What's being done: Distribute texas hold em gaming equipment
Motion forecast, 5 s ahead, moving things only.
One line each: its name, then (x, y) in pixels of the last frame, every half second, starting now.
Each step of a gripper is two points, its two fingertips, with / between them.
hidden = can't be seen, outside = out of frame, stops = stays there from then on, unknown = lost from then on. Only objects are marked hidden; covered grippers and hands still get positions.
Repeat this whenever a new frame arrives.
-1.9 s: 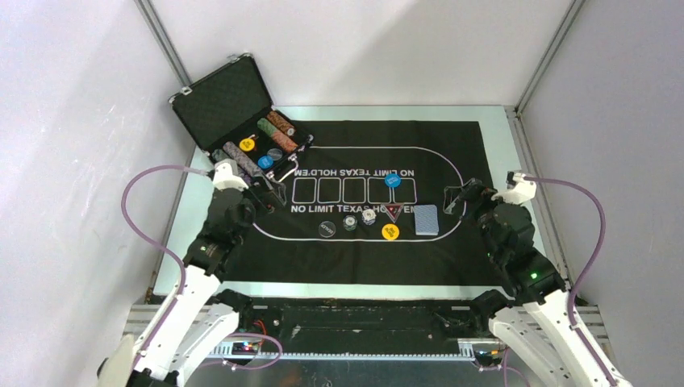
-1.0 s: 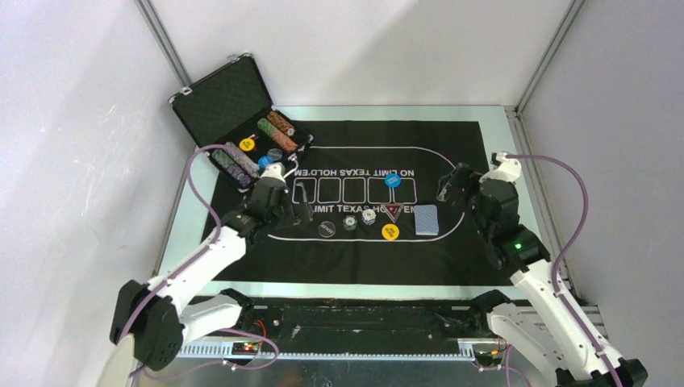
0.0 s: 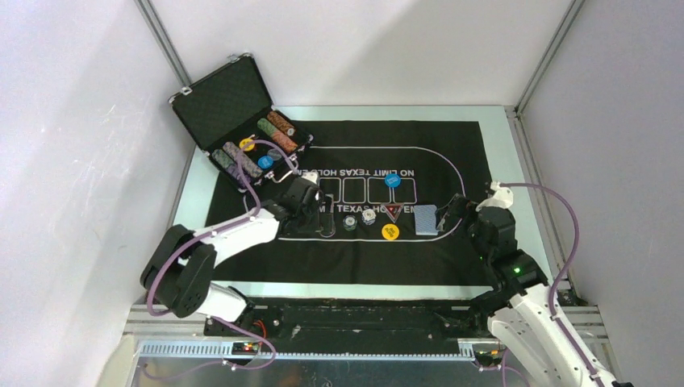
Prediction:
clear round dealer button: (327, 229) (327, 229) (327, 229) (327, 229) (325, 226) (340, 193) (363, 141) (368, 127) (363, 131) (361, 137) (361, 138)
left gripper: (320, 233)/(332, 232) (320, 233)/(335, 232) (321, 233)/(337, 231) (320, 232)/(336, 232) (317, 230)/(332, 231) (332, 197)/(348, 198) (355, 146)/(371, 144) (361, 131)/(377, 126) (355, 138)/(371, 128) (350, 145)/(369, 127) (347, 148)/(372, 123)

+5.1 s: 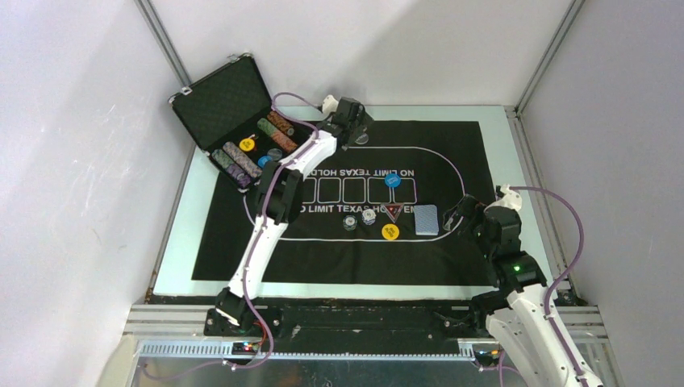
blue small blind button: (392, 180) (392, 180) (392, 180) (392, 180) (393, 180) (419, 172) (465, 184) (479, 193) hidden (479, 195) (479, 195)
left gripper: (346, 149)/(372, 123) (318, 142)/(336, 130) (284, 215)/(299, 206) (272, 235)/(287, 226) (270, 238)/(285, 228) (270, 241)/(286, 230) (270, 242)/(286, 231) (270, 242)/(286, 231) (275, 239)/(291, 230) (284, 239)/(299, 231) (287, 239)/(302, 232)
right gripper: (445, 229)/(458, 235) (432, 227)/(446, 234) (389, 185)/(406, 189) (379, 176)/(400, 179) (384, 179)/(402, 180) (410, 170)/(427, 173) (455, 176)/(473, 187) (466, 177)/(494, 199) (435, 181)/(462, 194) (396, 221)/(418, 223) (379, 239)/(400, 237)

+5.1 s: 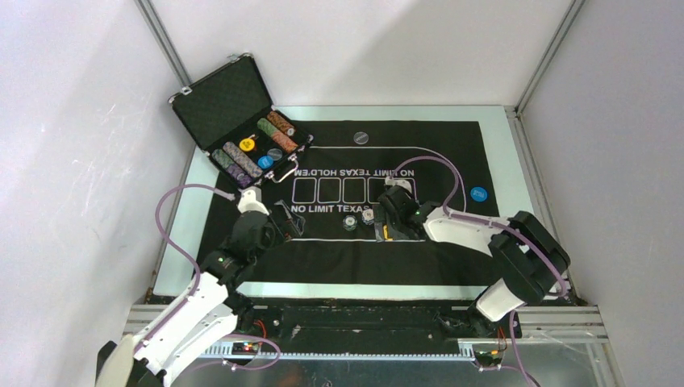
yellow big blind button: (390, 231) (390, 231) (388, 232) (378, 244) (365, 259) (360, 262) stops
left gripper: (287, 239)/(302, 232) (287, 239)/(302, 232) (287, 239)/(302, 232) (287, 239)/(302, 232) (289, 240)/(303, 233) (289, 241)/(303, 233) (295, 237)/(311, 231) (334, 226)/(349, 228) (345, 229)/(357, 233) (345, 229)/(358, 234) (308, 232)/(324, 231)
right gripper: (378, 239)/(400, 237) (379, 237)/(400, 235) (378, 236)/(397, 233) (370, 250)/(387, 246) (356, 266)/(375, 261) (349, 270)/(373, 263) (391, 235)/(411, 237) (427, 226)/(442, 234) (428, 229)/(444, 237) (424, 232)/(442, 238) (378, 238)/(396, 234)

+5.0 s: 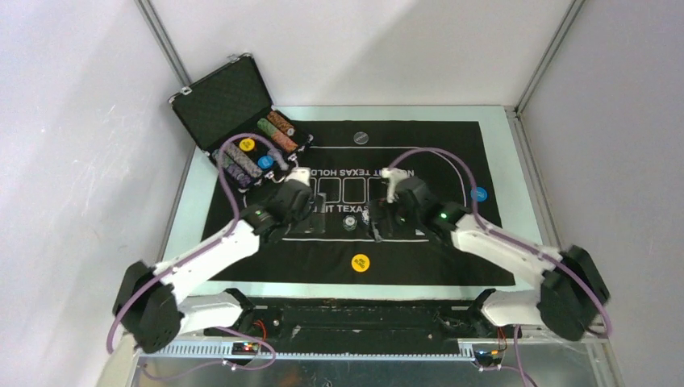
green poker chip: (349, 222) (349, 222) (349, 222) (349, 222) (349, 222) (349, 222) (349, 216) (360, 188) (398, 152) (409, 139) (409, 139)
left gripper: (307, 232)/(323, 231) (277, 243)/(292, 234) stops
right gripper: (376, 238)/(394, 234) (352, 233)/(363, 221) (349, 232)/(359, 221) (347, 232)/(358, 221) (347, 231)/(357, 220) (347, 230)/(357, 220) (347, 222)/(357, 213) (355, 192)/(366, 187) (391, 152)/(406, 152) (403, 136)/(418, 139) (400, 131)/(419, 135)

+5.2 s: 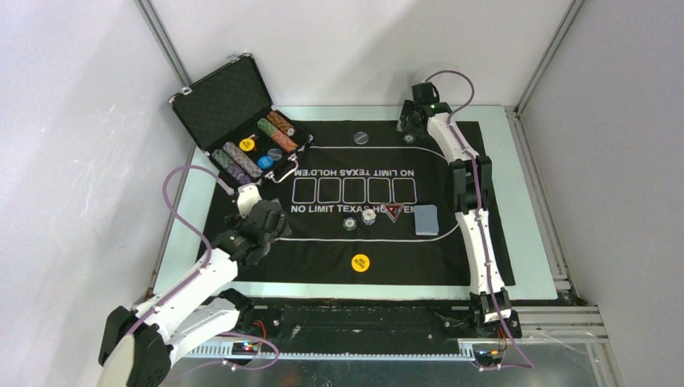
right gripper: (399, 129)/(419, 134) (397, 127)/(418, 130) (395, 138)/(413, 135) (392, 157)/(406, 146) (399, 153)/(412, 142) (397, 151)/(411, 141) (397, 149)/(411, 139) (397, 146)/(411, 137) (368, 158)/(385, 148) (338, 217)/(359, 208) (337, 231)/(357, 220)

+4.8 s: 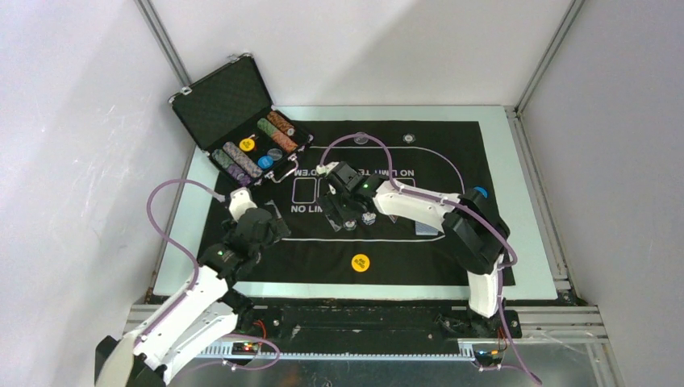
green poker chip: (349, 223) (349, 223) (349, 223) (349, 223) (349, 222) (357, 216) (416, 212) (464, 213) (479, 216) stops
right gripper: (337, 230)/(357, 220) (339, 230)/(357, 220) (340, 229)/(356, 220) (342, 228)/(356, 220) (343, 226)/(356, 218) (351, 220)/(365, 213) (409, 212)/(424, 211) (456, 210)/(471, 214) (471, 211)/(486, 218) (471, 209)/(491, 220) (468, 207)/(493, 221)

